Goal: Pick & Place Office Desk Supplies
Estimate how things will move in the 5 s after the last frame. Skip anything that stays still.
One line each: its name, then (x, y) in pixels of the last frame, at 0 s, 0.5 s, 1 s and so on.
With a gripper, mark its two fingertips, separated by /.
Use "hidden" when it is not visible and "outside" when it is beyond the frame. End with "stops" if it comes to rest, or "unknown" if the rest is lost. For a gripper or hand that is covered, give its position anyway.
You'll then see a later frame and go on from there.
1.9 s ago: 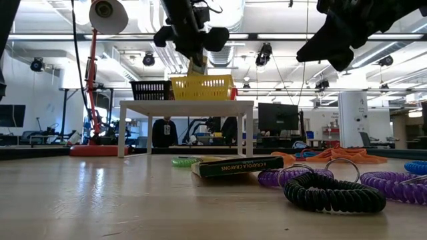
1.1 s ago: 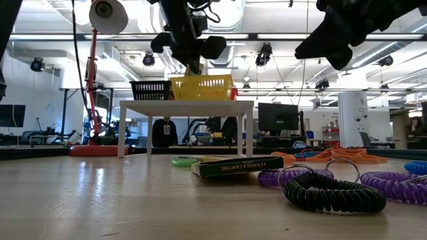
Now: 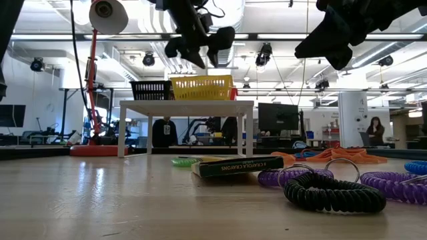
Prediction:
blue band: (310, 154) (310, 154) (310, 154) (310, 154) (320, 135) (288, 125) (312, 147) (317, 163) (318, 165) stops
robot's left gripper: (205, 66)/(217, 65) (201, 32)/(210, 28) (186, 72)/(192, 68) (173, 96)/(179, 92) (173, 94)/(180, 91) (173, 94)/(180, 92) (175, 93)/(181, 89) (176, 91)/(184, 86) (178, 88)/(186, 84) (179, 87)/(186, 82) (171, 73)/(177, 66)
robot's right gripper: (296, 53)/(296, 56) (301, 83)/(300, 85) (310, 132)/(313, 133) (307, 158)/(309, 158) (316, 122)/(317, 122) (292, 117)/(292, 117) (311, 138)/(311, 139) (331, 156)/(324, 159) (343, 172)/(335, 172) (301, 88)/(301, 88) (222, 50)/(222, 50)

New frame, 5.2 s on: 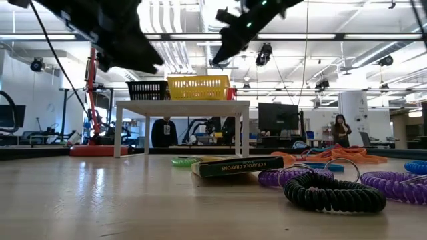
yellow crayon box: (217, 161) (217, 161) (217, 161) (217, 161) (217, 161) (217, 161) (217, 161) (229, 139) (238, 122) (238, 122) (235, 115)
robot's left gripper: (157, 71)/(162, 63) (133, 76)/(140, 69) (135, 84)/(142, 77) (132, 98)/(138, 91) (154, 110)/(156, 104) (171, 137)/(177, 132) (171, 138)/(176, 134) (189, 121)/(191, 119) (204, 137)/(213, 137) (210, 142)/(217, 140) (215, 131)/(224, 127)
robot's right gripper: (213, 65)/(213, 65) (214, 85)/(215, 85) (225, 57)/(226, 59) (251, 73)/(250, 77) (262, 124)/(259, 128) (253, 160)/(244, 153) (235, 164)/(231, 159) (244, 120)/(244, 120) (245, 90)/(245, 90) (256, 106)/(256, 106) (240, 81)/(240, 81)

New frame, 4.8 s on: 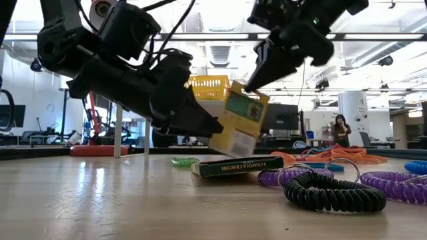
yellow crayon box: (239, 121) (230, 106) (223, 123) (232, 124) (241, 125) (223, 43) (203, 47) (195, 71) (195, 77) (195, 88) (195, 88)
robot's left gripper: (215, 135)/(222, 131) (216, 131)/(221, 129) (205, 150)/(206, 150) (210, 140)/(212, 140) (211, 124)/(215, 124) (173, 33)/(172, 24) (159, 28)/(156, 13) stops
robot's right gripper: (246, 90)/(246, 90) (237, 75)/(237, 75) (238, 70)/(237, 73) (243, 113)/(239, 113) (255, 124)/(255, 124) (235, 36)/(235, 37) (209, 47)/(208, 46) (202, 70)/(201, 69) (204, 76)/(201, 73) (219, 56)/(212, 50) (222, 41)/(219, 45)

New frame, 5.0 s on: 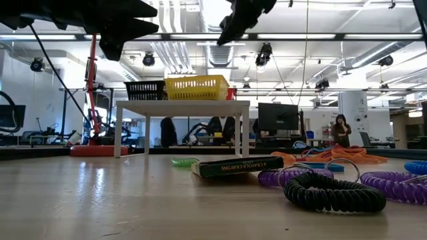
green coil keychain: (185, 162) (185, 162) (185, 162) (185, 162) (185, 162) (185, 162) (187, 162) (185, 163) (174, 120) (168, 97) (165, 93)
robot's left gripper: (159, 27)/(157, 13) (159, 28)/(157, 14) (159, 28)/(157, 14) (155, 42)/(152, 29) (161, 86)/(161, 79) (180, 136)/(182, 133) (183, 161)/(184, 165) (187, 169)/(187, 172) (182, 142)/(181, 142) (177, 28)/(177, 27) (165, 74)/(166, 74)
robot's right gripper: (222, 41)/(219, 45) (207, 72)/(208, 73) (228, 61)/(228, 61) (245, 89)/(245, 89) (233, 110)/(233, 110) (232, 113)/(232, 114) (233, 114)/(233, 114) (232, 113)/(232, 113) (232, 112)/(232, 113) (230, 108)/(230, 109) (226, 100)/(226, 101)

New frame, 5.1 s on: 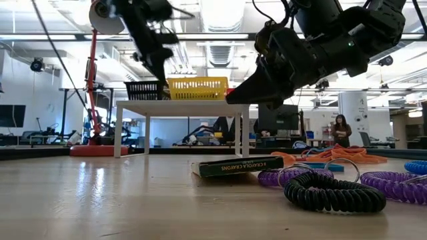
yellow crayon box: (197, 89) (199, 88) (202, 89) (202, 89) (202, 89) (203, 89) (209, 90) stops
yellow plastic basket: (198, 89) (200, 87) (202, 88) (202, 88) (203, 88) (204, 89) (210, 89) stops
robot's left gripper: (164, 83)/(164, 83) (159, 92)/(161, 95) (167, 58)/(170, 58) (186, 52)/(186, 50) (178, 83)/(179, 79) (177, 81)/(179, 77) (176, 80)/(178, 75) (176, 79)/(178, 73) (176, 79)/(178, 74) (178, 76)/(180, 71) (178, 76)/(180, 70)
robot's right gripper: (226, 100)/(226, 101) (227, 99)/(227, 100) (227, 100)/(227, 101) (281, 121)/(281, 121) (223, 80)/(223, 81) (223, 83)/(224, 83) (228, 62)/(229, 63) (238, 71)/(238, 71) (225, 98)/(225, 98) (222, 90)/(222, 90) (231, 103)/(231, 103)

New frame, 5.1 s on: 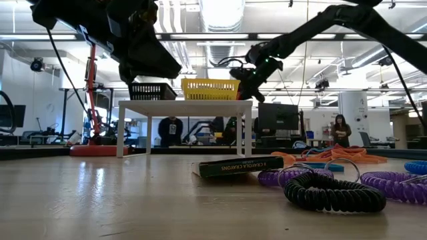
red plastic basket: (215, 94) (210, 94) (202, 95) (199, 95) stops
robot's left gripper: (178, 76)/(180, 70) (178, 76)/(180, 70) (179, 73)/(182, 67) (181, 70)/(184, 63) (181, 70)/(184, 63) (180, 69)/(183, 62) (162, 50)/(163, 41) (159, 47)/(160, 38) stops
robot's right gripper: (230, 103)/(230, 103) (226, 101)/(226, 101) (225, 100)/(225, 100) (215, 100)/(215, 100) (228, 95)/(228, 95) (223, 67)/(223, 67) (204, 80)/(205, 82) (203, 92)/(204, 94) (209, 85)/(209, 85) (209, 86)/(209, 86) (206, 82)/(207, 86)

